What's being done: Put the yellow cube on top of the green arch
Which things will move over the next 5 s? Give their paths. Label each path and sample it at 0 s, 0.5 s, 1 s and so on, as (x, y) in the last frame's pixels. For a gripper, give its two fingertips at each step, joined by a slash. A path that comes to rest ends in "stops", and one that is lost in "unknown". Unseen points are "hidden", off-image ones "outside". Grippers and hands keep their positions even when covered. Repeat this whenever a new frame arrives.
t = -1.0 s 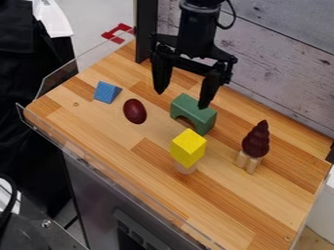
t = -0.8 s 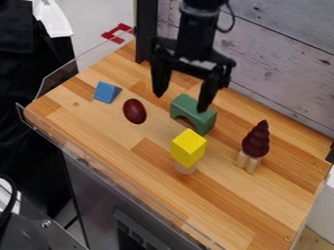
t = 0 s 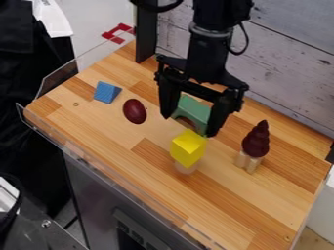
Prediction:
yellow cube: (188, 148) (188, 148) (188, 148) (187, 147) (183, 146) (203, 94) (190, 79) (195, 93) (201, 102) (199, 105) (198, 104)
black robot gripper: (166, 118)/(210, 136) (164, 124)/(208, 143) (164, 134)/(207, 152) (161, 148)/(202, 165) (165, 153)/(194, 164) (184, 102)/(215, 111) (173, 87)/(200, 94) (178, 98)/(205, 107) (184, 108)/(210, 117) (182, 110)/(208, 120) (179, 111)/(208, 122)

